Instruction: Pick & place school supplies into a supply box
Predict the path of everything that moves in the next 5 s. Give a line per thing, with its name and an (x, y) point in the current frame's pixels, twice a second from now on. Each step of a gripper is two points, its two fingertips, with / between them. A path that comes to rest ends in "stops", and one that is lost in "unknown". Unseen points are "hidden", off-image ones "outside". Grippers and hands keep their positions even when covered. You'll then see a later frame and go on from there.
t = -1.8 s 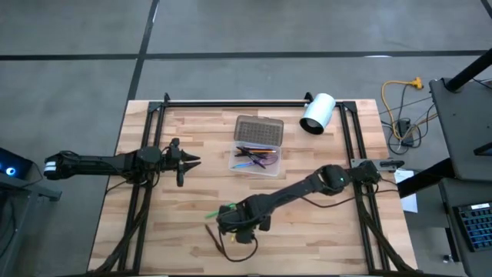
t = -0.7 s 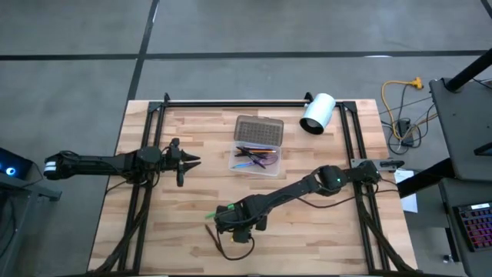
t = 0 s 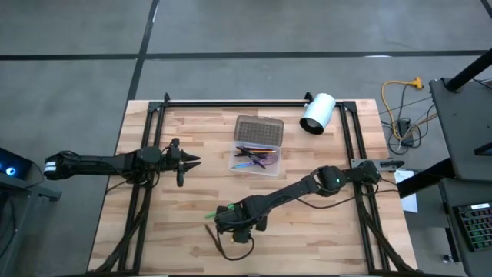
robot's right gripper: (240, 223)/(233, 221) (240, 223)/(233, 221) (240, 224)/(233, 223) (240, 224)/(235, 223) (241, 228)/(237, 226) (242, 225)/(237, 224) (242, 225)/(238, 224) (241, 225)/(240, 224) (240, 227)/(240, 226) (237, 218)/(236, 218) (232, 205)/(232, 205)

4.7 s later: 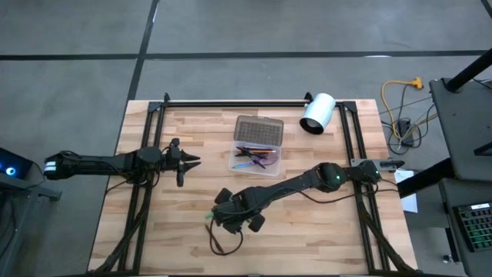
robot's right gripper: (235, 213)/(234, 212) (230, 201)/(230, 201) (230, 199)/(230, 199) (231, 209)/(231, 209) (232, 216)/(232, 216) (233, 220)/(233, 220) (235, 223)/(233, 218) (236, 222)/(235, 217) (241, 232)/(240, 227) (240, 232)/(239, 227) (238, 235)/(237, 230)

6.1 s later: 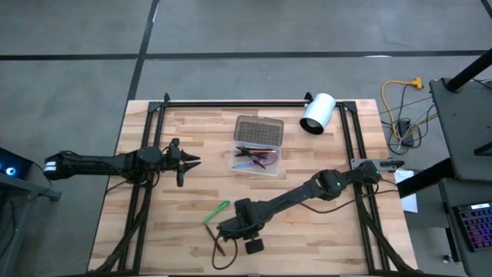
yellow pen: hidden hidden hidden hidden hidden hidden (232, 205) (232, 200) (233, 193) (236, 186) (241, 176)
robot's right gripper: (247, 232)/(245, 227) (248, 234)/(246, 228) (249, 237)/(246, 229) (248, 233)/(248, 231) (249, 229)/(249, 228) (247, 216)/(246, 215) (245, 207)/(244, 206) (242, 198)/(242, 197) (245, 190)/(245, 189) (247, 185)/(246, 183) (250, 177)/(250, 176)

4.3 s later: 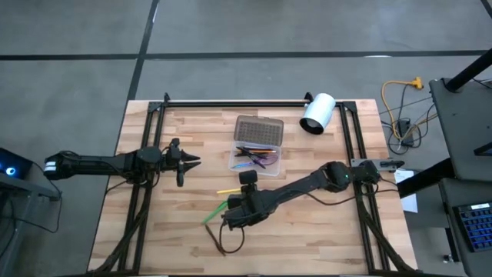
yellow pen: (234, 190) (239, 180) (243, 169) (248, 161) (250, 158) stops
robot's right gripper: (246, 188)/(246, 187) (250, 180)/(250, 179) (253, 173)/(253, 172) (256, 162)/(257, 161) (258, 159)/(258, 158) (260, 159)/(261, 156) (258, 160)/(259, 156) (253, 163)/(253, 160) (242, 174)/(242, 170) (240, 176)/(240, 173) (234, 200)/(233, 197)

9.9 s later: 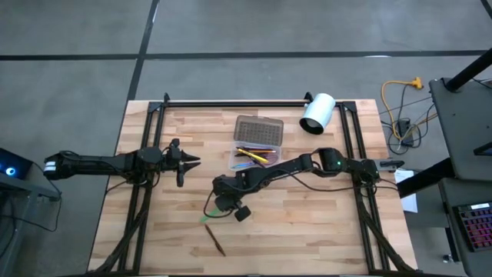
green pen: (214, 211) (215, 210) (216, 210) (218, 206) (221, 194) (223, 176) (227, 159) (237, 153) (249, 151) (251, 150) (252, 149)
robot's right gripper: (223, 206)/(222, 203) (225, 204)/(223, 201) (225, 205)/(223, 202) (226, 202)/(224, 200) (230, 192)/(229, 189) (232, 174)/(231, 171) (237, 161)/(237, 158) (247, 156)/(247, 153) (259, 155)/(259, 152) (260, 154)/(261, 151) (262, 153)/(262, 150)

